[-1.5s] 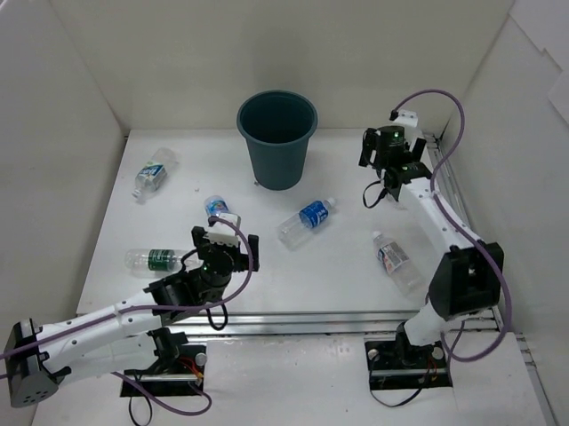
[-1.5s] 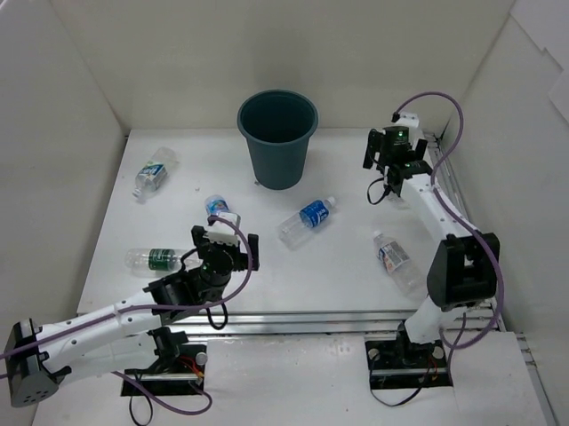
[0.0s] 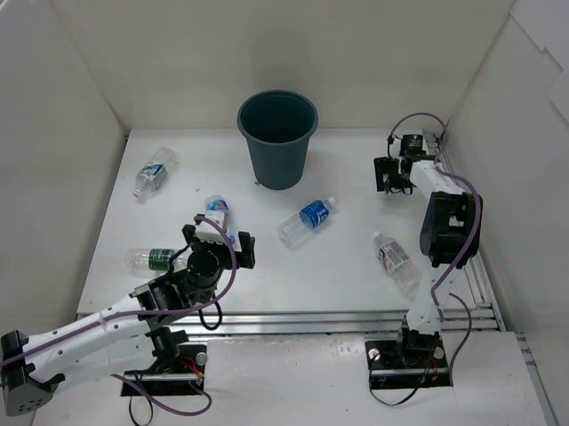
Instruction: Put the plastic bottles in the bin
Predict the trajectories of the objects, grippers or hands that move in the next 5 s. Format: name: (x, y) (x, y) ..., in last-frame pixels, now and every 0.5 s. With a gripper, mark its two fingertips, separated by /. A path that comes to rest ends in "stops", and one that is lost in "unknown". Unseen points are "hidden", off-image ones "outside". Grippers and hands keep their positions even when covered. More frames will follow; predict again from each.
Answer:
small black-capped bottle: (396, 188) (394, 187) (347, 124) (300, 85) (284, 106) hidden hidden hidden hidden hidden hidden
robot's right gripper: (381, 189)/(407, 186) (389, 193)/(401, 191) (345, 124)/(360, 121) (287, 103)/(302, 98) (278, 114)/(301, 107) (331, 130)/(363, 134) (380, 217)/(410, 225) (373, 243)/(404, 249) (376, 241)/(406, 246) (367, 247)/(397, 250) (363, 251)/(386, 251)

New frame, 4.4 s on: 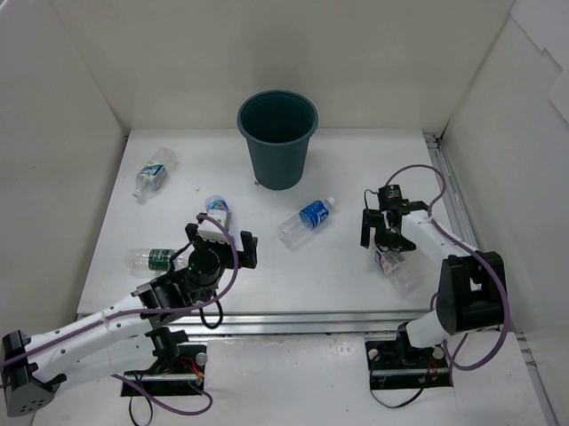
bottle with white and orange label: (394, 264) (387, 267) (382, 256) (363, 183) (325, 99) (288, 91) (284, 104) (283, 132) (283, 145) stops
robot's right gripper: (369, 247)/(398, 250) (361, 252)/(387, 252) (367, 249)/(385, 249) (353, 173)/(374, 173) (305, 68)/(327, 61) (267, 70)/(285, 62) (268, 67)/(292, 58) (314, 89)/(340, 96) (317, 184)/(339, 199) (316, 196)/(333, 216) (310, 198)/(326, 218)

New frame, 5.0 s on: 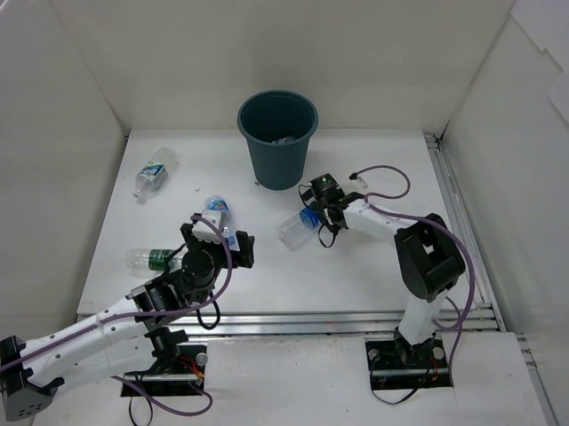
bottle with dark blue label: (305, 222) (304, 221) (307, 212) (321, 153) (299, 84) (266, 133) (262, 138) stops
small blue-capped bottle: (221, 219) (221, 219) (221, 219) (221, 219) (221, 219) (221, 219) (221, 219) (221, 219) (221, 219) (221, 215) (239, 166)
robot's left gripper: (217, 232)/(251, 236) (217, 232)/(250, 236) (216, 231)/(250, 235) (215, 231)/(249, 235) (214, 231)/(248, 235) (215, 232)/(249, 236) (196, 225)/(229, 219) (200, 217)/(230, 208) (205, 220)/(232, 212) (217, 213)/(227, 210) (235, 159)/(247, 158)
robot's right gripper: (310, 198)/(326, 218) (310, 201)/(324, 218) (313, 204)/(323, 215) (334, 131)/(348, 140) (290, 63)/(311, 64) (274, 84)/(307, 77) (329, 161)/(364, 160) (335, 234)/(362, 229) (335, 237)/(362, 232) (340, 238)/(366, 233) (346, 239)/(371, 233)

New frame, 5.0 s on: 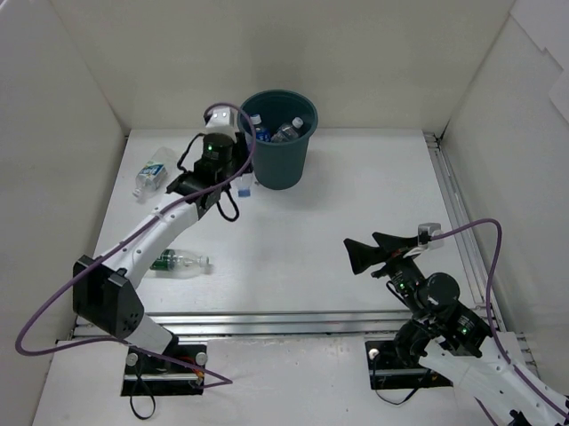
small blue-capped bottle: (239, 166) (249, 156) (258, 146) (272, 142) stops
bottle with green label: (165, 260) (165, 260) (165, 260) (165, 260) (165, 260) (165, 261) (164, 259) (189, 204) (225, 106) (260, 68) (276, 103)
robot's left gripper: (235, 159)/(247, 158) (258, 84)/(271, 86) (275, 100)/(298, 107) (220, 97)/(254, 91) (169, 230)/(190, 205) (164, 280)/(176, 254) (166, 281)/(174, 256) (177, 249)/(185, 234) (224, 122)/(243, 118) (274, 64)/(293, 69) (265, 82)/(290, 91)
robot's right gripper: (346, 239)/(371, 233) (344, 237)/(371, 231) (344, 235)/(373, 230) (345, 235)/(373, 230) (332, 240)/(358, 237) (341, 245)/(366, 243) (341, 245)/(366, 243) (341, 245)/(366, 242) (337, 241)/(364, 238) (343, 234)/(372, 231) (339, 233)/(368, 230)

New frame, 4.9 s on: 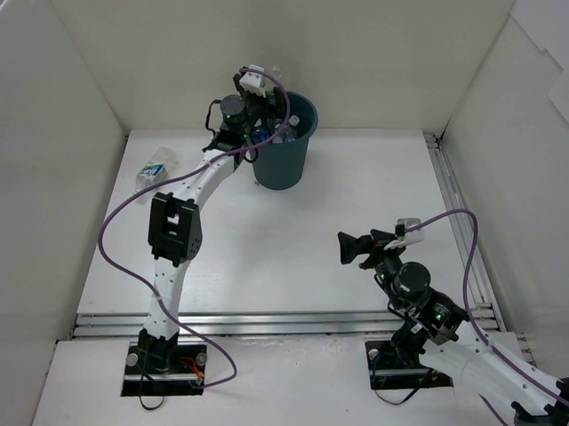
bottle with green label: (274, 100) (284, 116) stops
square bottle with blue-green label: (154, 173) (154, 173) (154, 173) (154, 173) (154, 173) (154, 172) (150, 145) (210, 118) (274, 94) (281, 93) (289, 114)
robot's left gripper: (268, 84)/(291, 92) (245, 72)/(275, 83) (155, 94)/(187, 97) (143, 154)/(170, 159) (148, 165)/(174, 173) (149, 170)/(169, 177) (146, 157)/(165, 159) (227, 65)/(249, 78) (268, 90)/(285, 104) (276, 89)/(291, 103) (271, 92)/(294, 112)
robot's right gripper: (340, 233)/(369, 230) (336, 235)/(365, 231) (336, 239)/(363, 234) stops

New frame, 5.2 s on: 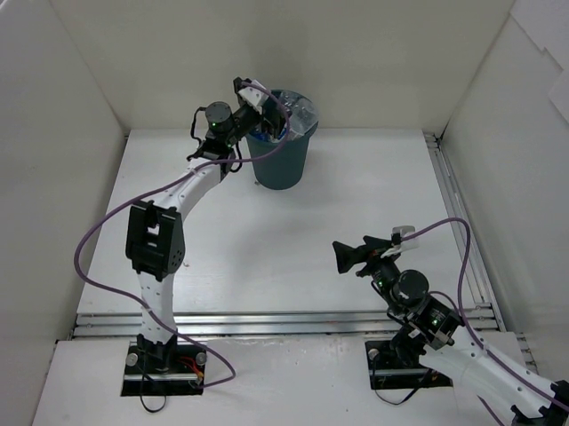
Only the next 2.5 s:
robot's left gripper: (268, 92)/(291, 112) (252, 76)/(282, 95) (221, 167)/(256, 175) (181, 230)/(217, 230) (179, 232)/(214, 233) (178, 232)/(213, 232)
robot's right gripper: (335, 242)/(362, 237) (334, 242)/(361, 237) (344, 220)/(375, 224) (337, 229)/(369, 229) stops

